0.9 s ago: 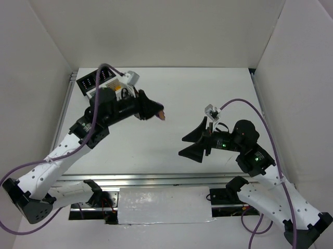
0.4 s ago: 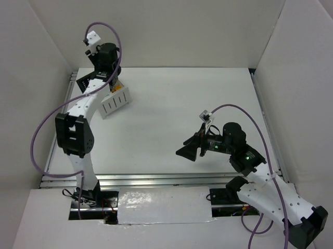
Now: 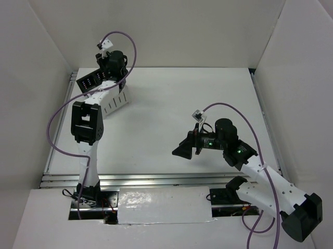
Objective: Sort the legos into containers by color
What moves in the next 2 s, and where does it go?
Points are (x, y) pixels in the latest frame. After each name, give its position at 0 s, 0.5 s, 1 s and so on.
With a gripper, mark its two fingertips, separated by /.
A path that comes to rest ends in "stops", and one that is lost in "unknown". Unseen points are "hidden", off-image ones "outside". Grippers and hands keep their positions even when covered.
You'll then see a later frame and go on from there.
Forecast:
robot's left gripper: (97, 61)/(102, 58) (93, 65)/(98, 61) (90, 72)/(103, 63) (75, 64)/(93, 53) (66, 125)/(86, 118)
robot's right gripper: (172, 152)/(179, 144) (171, 151)/(178, 144) (171, 152)/(178, 144) (190, 125)/(206, 123) (237, 120)/(257, 123)

